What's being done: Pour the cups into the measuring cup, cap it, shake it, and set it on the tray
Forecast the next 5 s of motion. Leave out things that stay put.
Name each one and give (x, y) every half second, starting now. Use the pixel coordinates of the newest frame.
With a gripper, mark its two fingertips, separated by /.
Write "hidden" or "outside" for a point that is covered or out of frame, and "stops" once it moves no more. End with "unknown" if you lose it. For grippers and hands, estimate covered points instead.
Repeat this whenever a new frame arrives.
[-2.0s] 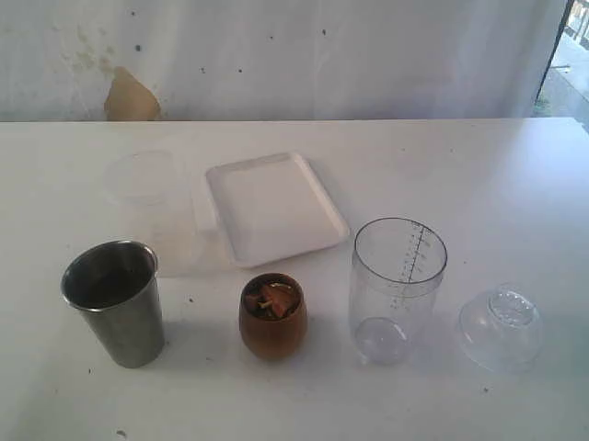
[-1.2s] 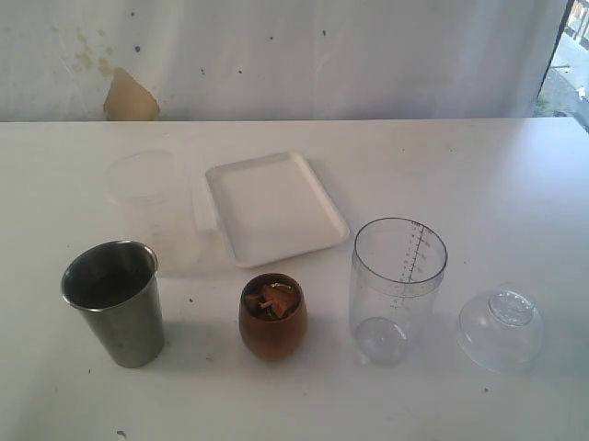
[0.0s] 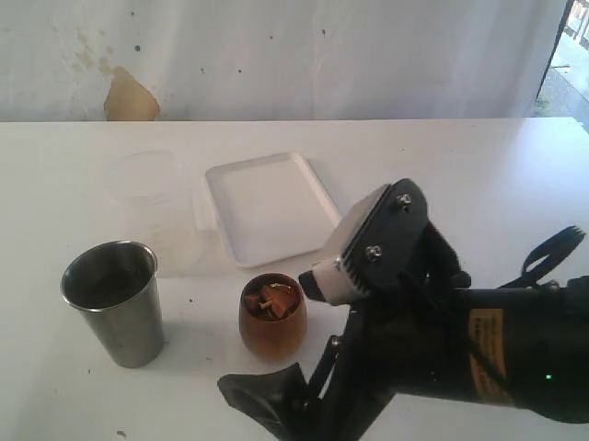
brown wooden cup: (272, 316) (272, 316) (272, 316) (272, 316) (271, 315) (274, 314) (270, 314) (266, 313) (269, 308) (266, 309) (262, 308)
clear measuring cup: hidden (395, 287) (395, 283) (390, 275) (377, 273) (375, 266) (374, 267) (374, 266) (375, 265) (375, 265) (380, 257)
brown pieces and gold coins: (271, 302) (271, 302) (271, 302) (271, 302) (271, 302) (274, 301) (270, 300) (265, 298) (268, 295) (264, 294) (260, 293)
robot's right gripper: (225, 389)/(298, 287) (240, 419)/(308, 333) (254, 401)/(323, 325) (246, 387)/(315, 318) (238, 395)/(306, 325) (245, 386)/(313, 318) (229, 382)/(301, 320) (218, 379)/(290, 316) (238, 364)/(311, 304) (236, 393)/(304, 333) (234, 358)/(302, 300)

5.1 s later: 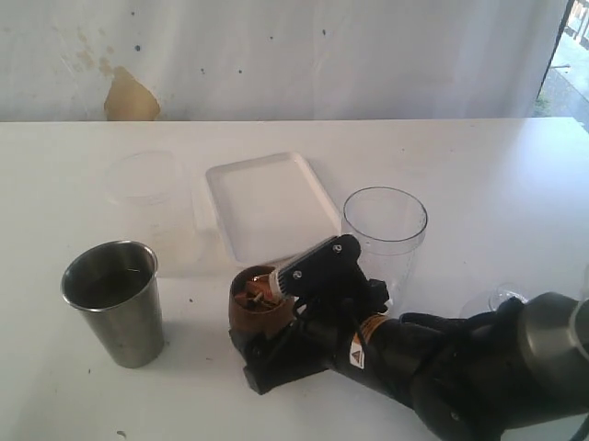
brown wooden cup: (261, 308) (267, 298) (266, 297) (265, 297) (265, 297) (265, 297) (266, 296) (267, 295) (244, 266) (290, 154) (480, 74)
clear measuring cup: (381, 255) (387, 245) stops
brown pieces and gold coins: (260, 293) (265, 284) (264, 284) (264, 283) hidden hidden hidden hidden (241, 254) (288, 140) (480, 62)
robot's right gripper: (236, 340)/(308, 290) (246, 314)/(319, 279) (233, 311)/(305, 274) (227, 312)/(298, 274) (227, 319)/(294, 271) (225, 312)/(292, 266) (224, 310)/(292, 266) (232, 303)/(284, 272) (204, 285)/(257, 245) (200, 140)/(266, 102) (441, 105)/(502, 64)

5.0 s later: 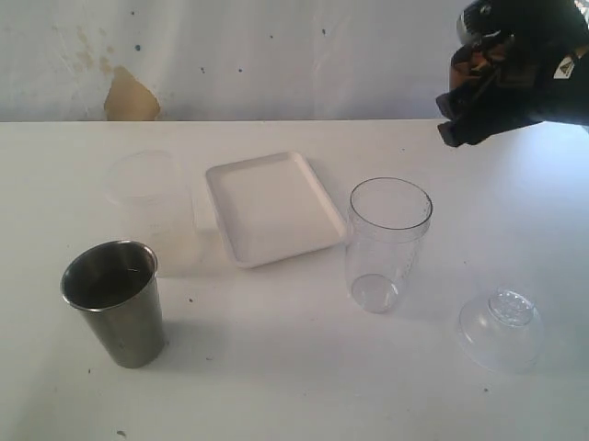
brown wooden cup: (480, 74) (467, 99) (453, 117) (445, 130) (437, 133) (425, 128) (420, 126) (416, 123) (408, 124) (396, 126) (396, 126)
brown pieces and gold coins: (480, 62) hidden hidden hidden hidden (389, 256) (418, 139) (411, 140) (405, 145) (391, 150) (394, 153)
robot's right gripper: (441, 105)/(502, 64) (436, 138)/(476, 76) (437, 152)/(457, 82) (440, 172)/(437, 101) (438, 173)/(428, 103) (423, 163)/(408, 97) (428, 156)/(400, 96) (424, 157)/(394, 101) (424, 146)/(386, 97) (409, 147)/(369, 100) (411, 149)/(365, 109)

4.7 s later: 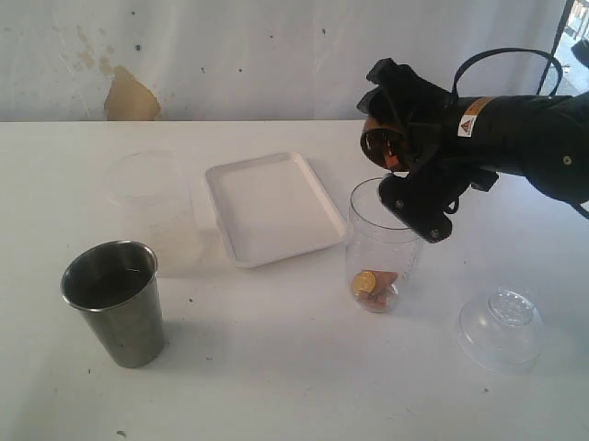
brown wooden cup: (394, 129) (397, 125) (398, 125) (398, 124) (397, 123) (398, 129) (393, 124) (399, 132) (390, 138) (388, 134) (426, 99)
brown pieces and gold coins: (391, 154) (396, 152) (397, 154) (397, 157) (396, 160) (392, 172) (382, 219) (378, 282) stops
robot's right gripper: (409, 146)/(365, 103) (414, 144)/(369, 102) (427, 157)/(377, 116) (414, 139)/(361, 104) (414, 141)/(356, 115) (415, 141)/(356, 117) (410, 134)/(350, 114) (416, 142)/(355, 128) (404, 152)/(346, 131) (403, 151)/(349, 118) (395, 157)/(372, 93)

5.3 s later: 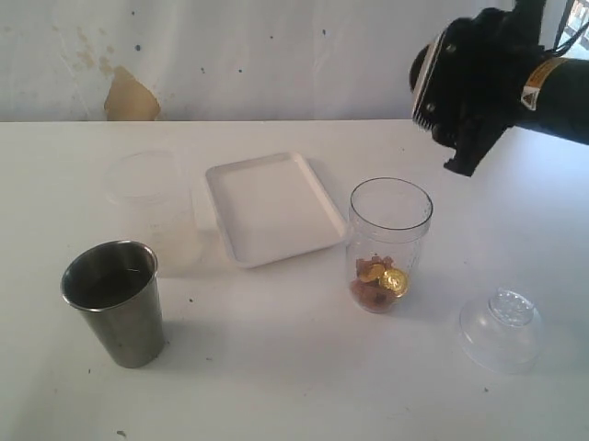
brown wooden cup: (451, 77) (471, 29) (502, 100) (485, 191) (478, 212) stops
robot's right gripper: (424, 112)/(452, 41) (400, 38)/outside (470, 118)/(522, 94) (450, 206)/(492, 189) (442, 207)/(486, 188) (446, 164)/(500, 144) (489, 42)/(490, 42) (563, 63)/(563, 63) (576, 112)/(576, 112) (552, 133)/(552, 133) outside

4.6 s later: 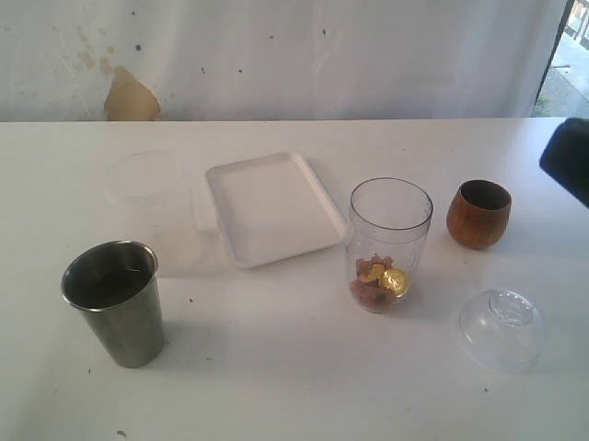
robot's left gripper: outside outside outside outside outside outside outside outside outside outside outside/(31, 261)
robot's right gripper: (541, 142)/(541, 142) outside outside outside outside outside outside stops

